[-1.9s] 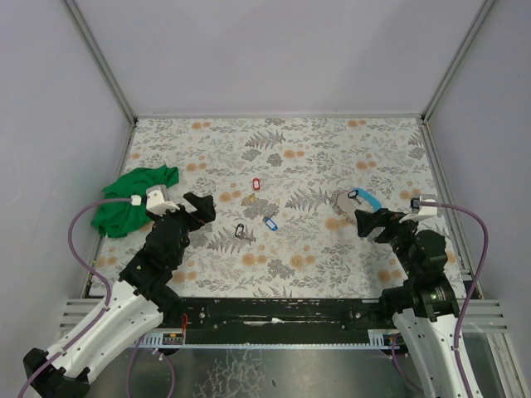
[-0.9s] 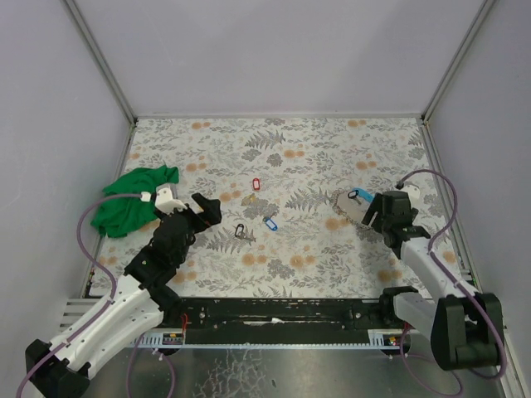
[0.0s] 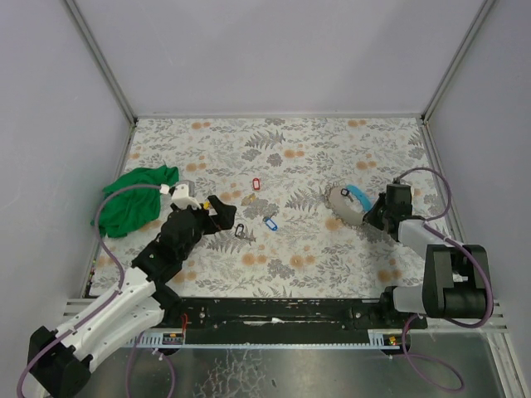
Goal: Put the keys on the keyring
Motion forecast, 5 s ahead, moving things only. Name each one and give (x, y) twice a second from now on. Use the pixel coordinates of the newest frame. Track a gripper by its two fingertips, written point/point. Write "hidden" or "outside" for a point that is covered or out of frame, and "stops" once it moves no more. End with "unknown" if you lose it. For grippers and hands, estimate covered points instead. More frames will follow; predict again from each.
large metal keyring with blue handle and tagged keys: (348, 205) (328, 208) (320, 201) (312, 203) (300, 207) (283, 204) (280, 226) (274, 236) (265, 244) (269, 243) (270, 244)
robot's left gripper: (211, 211)/(236, 208) (242, 216)/(261, 210) (275, 217)/(289, 208) (295, 203)/(300, 197) (295, 199)/(297, 199) (287, 194)/(291, 196) (288, 213)/(291, 216) (280, 212)/(282, 217) (272, 233)/(274, 238) (276, 233)/(278, 238) (277, 236)/(279, 240)
robot's right gripper: (367, 217)/(369, 218) (347, 221)/(347, 221) (340, 216)/(340, 216) (332, 219)/(332, 219) (327, 223)/(328, 223) (326, 212)/(336, 210) (322, 209)/(330, 203) (306, 216)/(311, 204) (297, 231)/(299, 221) (293, 235)/(295, 228) (293, 234)/(294, 228)

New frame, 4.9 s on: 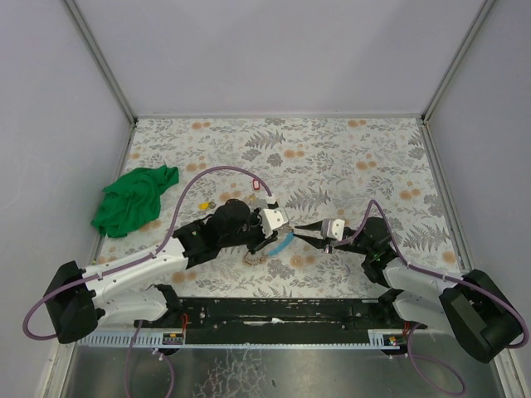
large metal keyring with blue handle and tagged keys: (270, 244) (270, 244) (269, 245) (269, 246) (276, 250) (284, 254) stops
robot's left gripper: (277, 236)/(279, 240) (278, 237)/(280, 242) (280, 240)/(281, 244) (281, 241)/(283, 245) (279, 237)/(283, 244) (265, 219)/(276, 230) (272, 227)/(282, 235) (284, 246)/(292, 252) (279, 245)/(286, 249) stops
robot's right gripper: (293, 234)/(294, 227) (293, 233)/(294, 229) (293, 233)/(294, 230) (293, 232)/(293, 232) (292, 228)/(292, 228) (291, 225)/(291, 225) (294, 223)/(295, 221) (311, 239)/(317, 236) (313, 258)/(321, 255) (313, 249)/(319, 246) (314, 246)/(315, 246)

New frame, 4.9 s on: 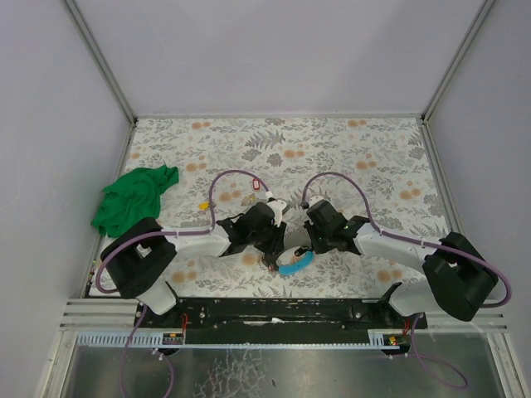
large metal keyring with blue handle and tagged keys: (288, 254) (283, 253) (282, 252) (282, 252) (282, 252) (277, 251) stops
robot's left gripper: (277, 245)/(283, 248) (268, 244)/(275, 247) (265, 244)/(272, 247) (266, 244)/(273, 248) (266, 244)/(273, 248) (266, 245)/(274, 248) (279, 238)/(285, 241) stops
robot's right gripper: (314, 247)/(316, 246) (306, 244)/(306, 244) (308, 244)/(310, 243) (312, 245)/(316, 244) (310, 245)/(314, 244) (302, 245)/(308, 243) (298, 244)/(304, 242) (301, 240)/(306, 238) (298, 241)/(307, 238) (296, 240)/(302, 238) (296, 245)/(299, 243)

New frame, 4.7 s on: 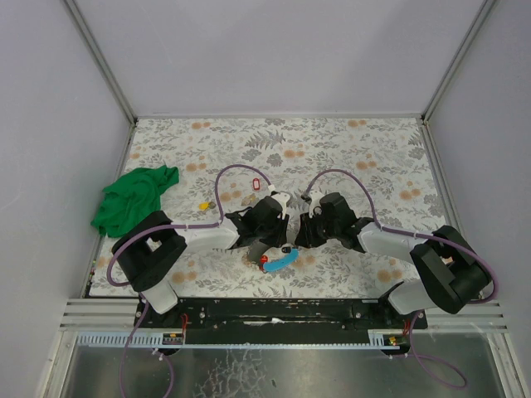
robot's left gripper: (281, 239)/(285, 241) (281, 239)/(285, 241) (281, 239)/(285, 241) (281, 240)/(285, 241) (281, 240)/(285, 242) (280, 240)/(284, 242) (270, 240)/(276, 242) stops
robot's right gripper: (296, 242)/(299, 241) (299, 245)/(302, 243) (296, 242)/(300, 240) (298, 242)/(300, 241) (302, 240)/(303, 240) (303, 240)/(303, 240) (297, 234)/(297, 234) (305, 236)/(310, 233) (308, 244)/(313, 241) (302, 244)/(307, 241) (302, 244)/(307, 241)

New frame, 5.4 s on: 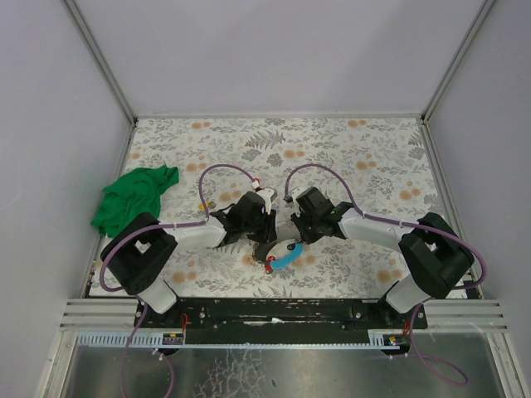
robot's left gripper: (271, 236)/(276, 237) (270, 236)/(276, 237) (270, 236)/(276, 238) (268, 236)/(274, 238) (264, 238)/(271, 240) (263, 239)/(270, 242) (262, 241)/(270, 244) (261, 240)/(269, 242) (268, 245)/(277, 249) (277, 248)/(286, 251) (275, 247)/(282, 248)
robot's right gripper: (303, 239)/(306, 237) (301, 236)/(306, 232) (300, 235)/(303, 232) (302, 235)/(302, 235) (294, 238)/(294, 238) (297, 239)/(301, 236) (296, 241)/(300, 238) (299, 238)/(299, 238) (296, 237)/(296, 237) (292, 236)/(292, 236) (292, 240)/(292, 240)

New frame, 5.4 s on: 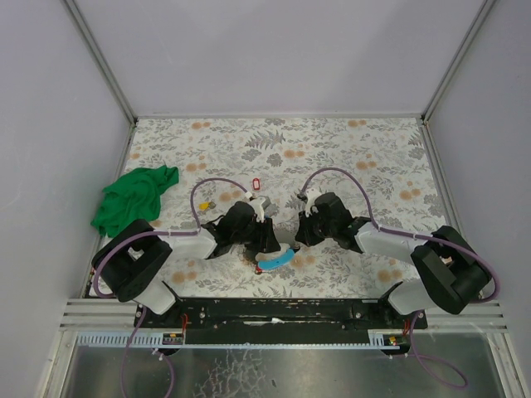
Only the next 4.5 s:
large metal keyring with blue handle and tagged keys: (271, 250) (270, 249) (270, 249) (270, 248) (272, 236) (275, 223) (270, 222) (268, 225) (269, 229) (270, 232)
robot's left gripper: (273, 246)/(280, 247) (272, 245)/(280, 247) (272, 245)/(280, 247) (271, 239)/(278, 240) (260, 216)/(267, 217) (267, 214)/(274, 216) (255, 215)/(261, 221) (258, 211)/(262, 219) (263, 216)/(265, 222) (266, 218)/(266, 221)
robot's right gripper: (297, 238)/(297, 238) (296, 239)/(299, 238) (293, 240)/(296, 239) (296, 239)/(296, 239) (285, 216)/(285, 216) (270, 202)/(270, 202) (270, 210)/(270, 210) (270, 213)/(270, 213) (268, 216)/(268, 216) (267, 217)/(267, 217)

